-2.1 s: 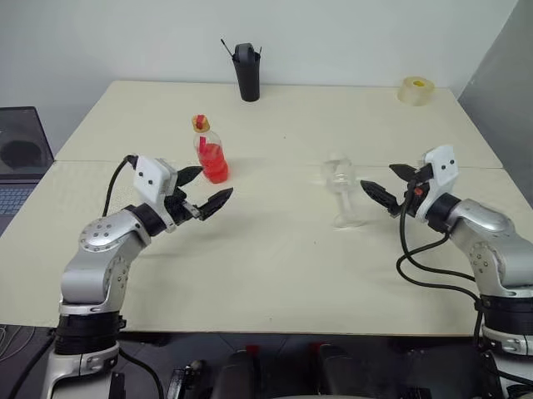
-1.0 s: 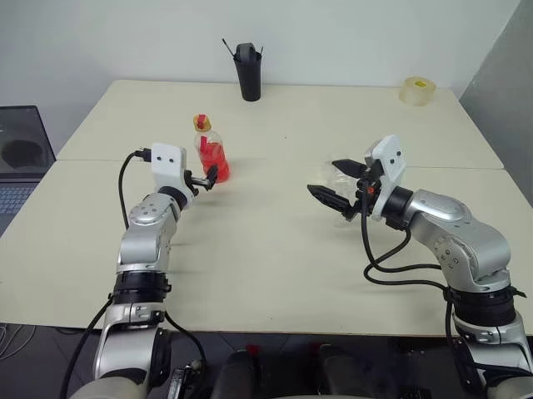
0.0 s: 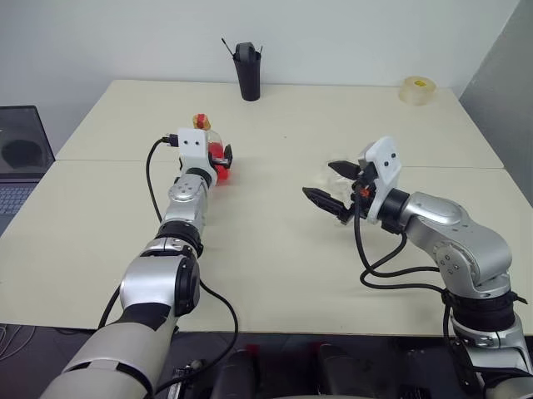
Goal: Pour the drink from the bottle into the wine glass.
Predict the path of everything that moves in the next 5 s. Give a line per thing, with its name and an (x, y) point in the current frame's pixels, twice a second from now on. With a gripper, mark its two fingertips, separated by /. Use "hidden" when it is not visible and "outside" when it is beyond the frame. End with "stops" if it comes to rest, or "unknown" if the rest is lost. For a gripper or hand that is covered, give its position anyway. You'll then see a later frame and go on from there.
plastic bottle with red drink: (212, 154) (225, 155) (246, 164) (272, 184) (299, 205) (304, 208) (304, 207) (307, 211) (314, 213) (321, 212) (322, 212)
yellow bottle cap with red tape: (201, 123) (216, 124) (240, 133) (273, 153) (305, 173) (311, 176) (312, 175) (316, 181) (322, 183) (329, 181) (330, 182)
left gripper: (193, 144)/(229, 145) (212, 147)/(241, 151) (238, 155)/(260, 164) (270, 176)/(288, 189) (303, 196)/(315, 214) (309, 199)/(321, 218) (309, 198)/(320, 215) (313, 202)/(323, 219) (319, 203)/(330, 220) (324, 201)/(336, 218) (325, 201)/(338, 218)
right gripper: (302, 188)/(327, 164) (302, 183)/(329, 158) (302, 179)/(329, 155) (299, 180)/(328, 157) (296, 180)/(328, 159) (298, 179)/(323, 163) (302, 178)/(319, 167) (311, 186)/(317, 170) (313, 191)/(324, 165) (310, 189)/(338, 157) (318, 184)/(344, 165)

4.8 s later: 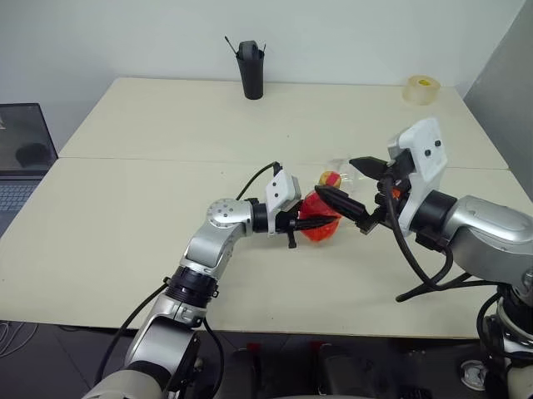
yellow bottle cap with red tape: (330, 181) (330, 184) (326, 183) (320, 183) (321, 183) (322, 182) (333, 193) (335, 185) (342, 182) (340, 181) (336, 178)
right gripper: (314, 186)/(349, 161) (324, 181)/(337, 170) (334, 158)/(339, 153) (314, 173)/(338, 153) (311, 181)/(333, 164) (313, 184)/(327, 173) (332, 199)/(331, 180) (327, 196)/(335, 152) (315, 176)/(344, 148) (333, 189)/(363, 165) (334, 203)/(359, 169)

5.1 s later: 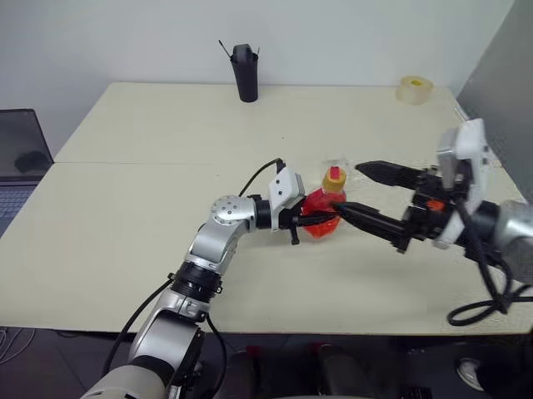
plastic bottle with red drink: (324, 207) (325, 207) (323, 207) (323, 206) (323, 206) (322, 207) (336, 212) (344, 218) (341, 215) (337, 222) (328, 228)
yellow bottle cap with red tape: (335, 177) (336, 175) (334, 178) (335, 177) (335, 176) (333, 178) (351, 186) (360, 193) (353, 186) (351, 193) (362, 307)
left gripper: (327, 197)/(339, 214) (328, 196)/(341, 213) (327, 197)/(339, 214) (327, 196)/(338, 213) (327, 196)/(339, 212) (326, 196)/(337, 213) (340, 204)/(348, 221) (349, 210)/(359, 229) (347, 208)/(356, 226) (344, 214)/(355, 233) (333, 217)/(343, 236)
right gripper: (331, 204)/(355, 167) (314, 173)/(343, 151) (326, 185)/(353, 162) (326, 200)/(348, 168) (320, 188)/(345, 163) (322, 179)/(337, 168) (342, 191)/(352, 174) (356, 201)/(353, 181) (350, 195)/(343, 175) (346, 200)/(342, 181) (351, 214)/(336, 167)

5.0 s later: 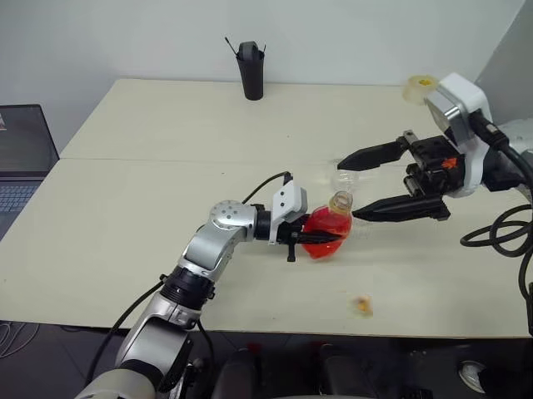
plastic bottle with red drink: (328, 228) (311, 210) (227, 164) (205, 165) stops
yellow bottle cap with red tape: (362, 307) (406, 385) hidden hidden hidden hidden hidden hidden hidden hidden hidden
clear wine glass: (342, 189) (342, 189) (342, 189) (342, 189) (342, 189) (342, 189) (342, 189) (342, 189) (342, 189) (342, 184) (320, 165)
left gripper: (333, 217)/(343, 236) (314, 199)/(326, 216) (215, 155)/(237, 160) (191, 164)/(219, 166) (177, 172)/(212, 175) (220, 201)/(246, 221) (255, 206)/(276, 235) (254, 205)/(277, 232) (257, 202)/(281, 228) (252, 199)/(279, 225) (241, 192)/(268, 218)
right gripper: (351, 214)/(336, 167) (360, 149)/(374, 106) (295, 190)/(322, 170) (261, 209)/(287, 187) (262, 202)/(288, 180) (306, 185)/(332, 171) (335, 186)/(363, 172) (333, 188)/(364, 173) (322, 203)/(353, 186) (341, 195)/(350, 190) (317, 178)/(325, 174)

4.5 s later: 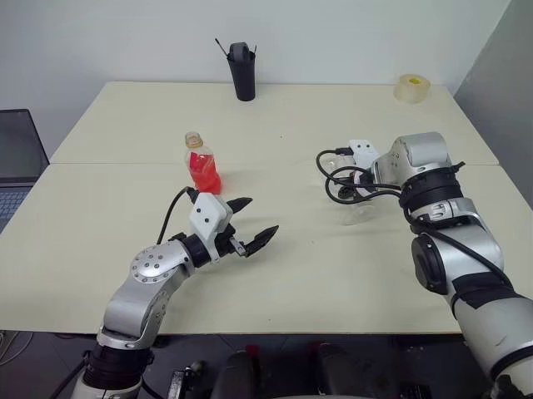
clear wine glass: (342, 184) (320, 165) (298, 145) (305, 168) (317, 180) (281, 173) (273, 183) (270, 195) (262, 208) (245, 234) (234, 255)
left gripper: (252, 199)/(279, 225) (241, 192)/(268, 218) (230, 185)/(257, 210) (234, 182)/(259, 209) (238, 180)/(263, 207) (224, 199)/(247, 224) (214, 191)/(241, 214) (196, 182)/(227, 201) (167, 175)/(202, 187) (169, 189)/(198, 207) (175, 206)/(196, 232)
right gripper: (341, 195)/(350, 190) (317, 178)/(325, 174) (293, 160)/(301, 159) (298, 179)/(307, 177) (306, 189)/(316, 187) (271, 188)/(282, 185) (262, 196)/(274, 193) (268, 214)/(284, 192) (281, 237)/(297, 202) (285, 242)/(294, 203) (278, 258)/(277, 214)

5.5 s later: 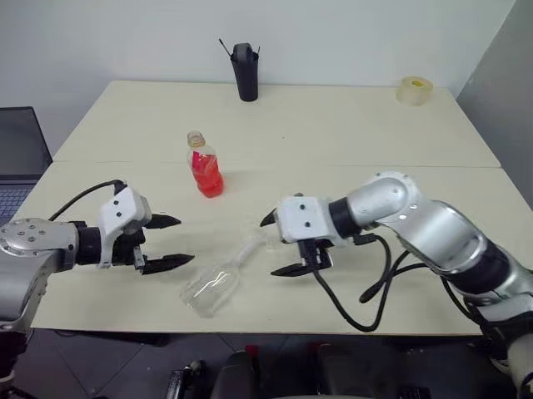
clear wine glass: (223, 276) (223, 283) (228, 279) (217, 160) (249, 171) (266, 184) (280, 192) (292, 188) (277, 193) (269, 198) (277, 198)
left gripper: (182, 222)/(195, 257) (182, 249)/(192, 283) (178, 240)/(190, 275) (186, 229)/(198, 263) (188, 215)/(202, 249) (190, 210)/(204, 243) (192, 209)/(206, 242) (211, 171)/(232, 199) (231, 159)/(251, 188) (244, 152)/(262, 178) (245, 152)/(265, 180)
right gripper: (270, 273)/(260, 225) (251, 271)/(245, 237) (252, 268)/(249, 259) (242, 181)/(248, 172) (262, 191)/(270, 185) (277, 200)/(283, 195) (291, 211)/(297, 206) (302, 209)/(311, 204) (287, 217)/(297, 210) (275, 222)/(285, 214) (273, 218)/(285, 211)

